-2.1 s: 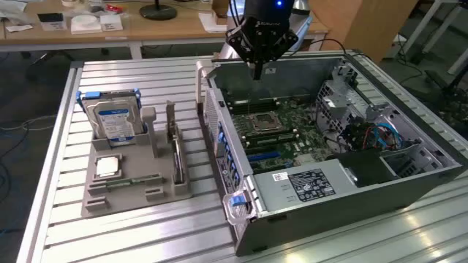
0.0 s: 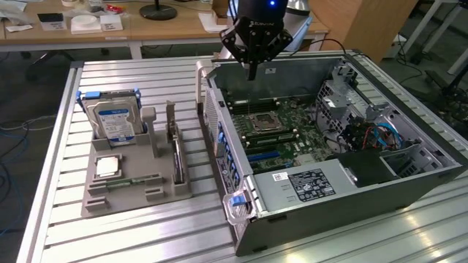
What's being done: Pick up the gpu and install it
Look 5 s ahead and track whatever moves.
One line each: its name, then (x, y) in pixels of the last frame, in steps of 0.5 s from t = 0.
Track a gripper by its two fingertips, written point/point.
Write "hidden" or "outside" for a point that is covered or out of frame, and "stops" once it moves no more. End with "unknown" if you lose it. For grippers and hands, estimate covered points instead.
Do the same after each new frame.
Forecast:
gripper: (250, 77)/(249, 77) (245, 77)/(245, 77) (240, 78)/(240, 78) (235, 79)/(234, 79) (229, 79)/(229, 79) (224, 80)/(223, 80) (217, 81)/(217, 81) (210, 81)/(210, 81) (204, 82)/(204, 82) (198, 83)/(197, 83) (192, 84)/(191, 84)

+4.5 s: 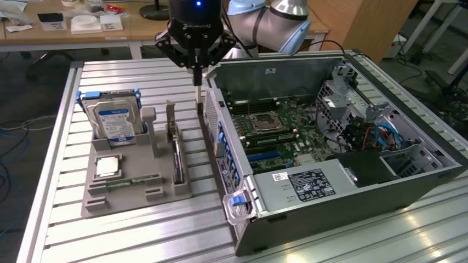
gripper: (198, 83)/(197, 83) (192, 84)/(191, 84) (187, 84)/(186, 84) (182, 85)/(182, 85) (178, 85)/(177, 85) (174, 86)/(173, 86) (170, 86)/(170, 86) (168, 87)/(167, 87) (167, 87)/(167, 87) (168, 89)/(167, 89) (168, 92)/(168, 92)

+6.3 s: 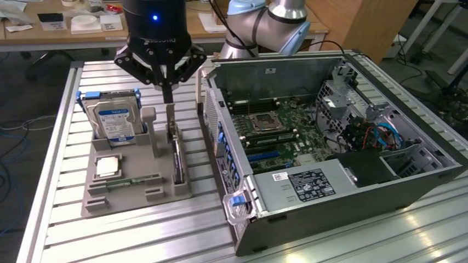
gripper: (169, 100)/(168, 100) (169, 103)/(168, 103) (169, 106)/(168, 106) (169, 107)/(168, 107) (169, 107)/(168, 107) (169, 107)/(168, 107) (173, 107)/(165, 107) (178, 106)/(159, 108) (178, 107)/(159, 108) (179, 110)/(159, 111) (179, 113)/(160, 115)

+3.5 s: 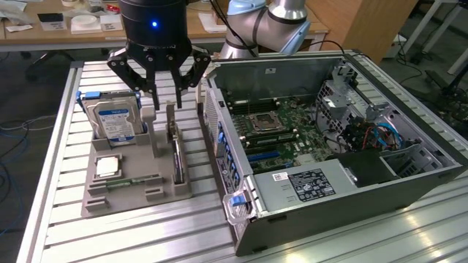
gripper: (178, 106)/(159, 108) (178, 107)/(159, 108) (179, 110)/(159, 111) (179, 113)/(160, 115) (179, 117)/(161, 118) (179, 120)/(161, 122) (180, 123)/(162, 125) (180, 127)/(162, 128) (180, 127)/(162, 129) (180, 128)/(163, 130) (181, 131)/(163, 133)

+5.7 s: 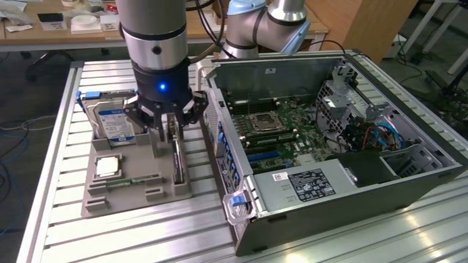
gripper: (181, 135)/(164, 137) (182, 137)/(165, 139) (182, 138)/(165, 140) (182, 140)/(166, 142) (183, 143)/(166, 145) (183, 145)/(167, 147) (184, 147)/(168, 149) (185, 149)/(169, 151) (185, 151)/(170, 153) stops

